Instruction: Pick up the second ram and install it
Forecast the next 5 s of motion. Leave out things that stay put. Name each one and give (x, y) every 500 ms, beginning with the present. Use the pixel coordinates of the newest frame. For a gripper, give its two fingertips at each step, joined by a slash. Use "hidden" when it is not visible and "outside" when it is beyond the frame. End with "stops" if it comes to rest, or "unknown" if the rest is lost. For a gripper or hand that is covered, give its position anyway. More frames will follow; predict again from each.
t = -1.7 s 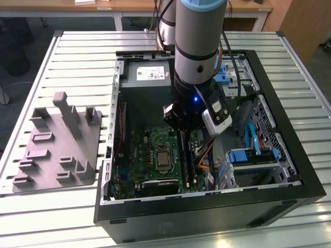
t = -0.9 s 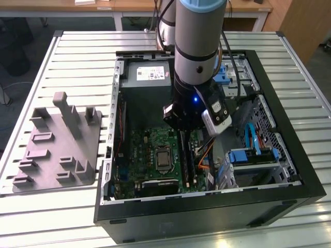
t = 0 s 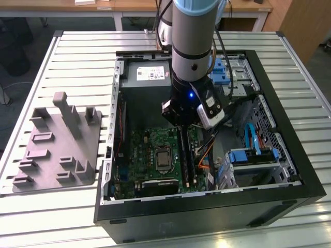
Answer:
black robot gripper: (182, 136)/(185, 136) (181, 134)/(184, 134) (180, 133)/(183, 133) (180, 133)/(183, 133) (180, 132)/(183, 132) (180, 132)/(183, 132) (181, 135)/(184, 135) (182, 144)/(185, 144) (182, 152)/(185, 152) (183, 161)/(186, 161) (184, 169)/(187, 169)

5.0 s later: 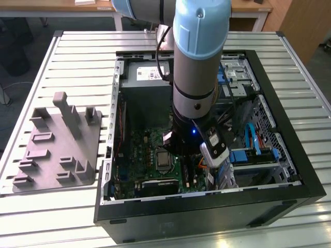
black robot gripper: (184, 169)/(187, 169) (184, 171)/(187, 171) (185, 172)/(188, 172) (185, 173)/(188, 173) (185, 173)/(188, 173) (186, 172)/(189, 172) (185, 166)/(188, 166) (184, 157)/(187, 157) (183, 148)/(186, 148) (183, 142)/(186, 142) (183, 139)/(186, 139)

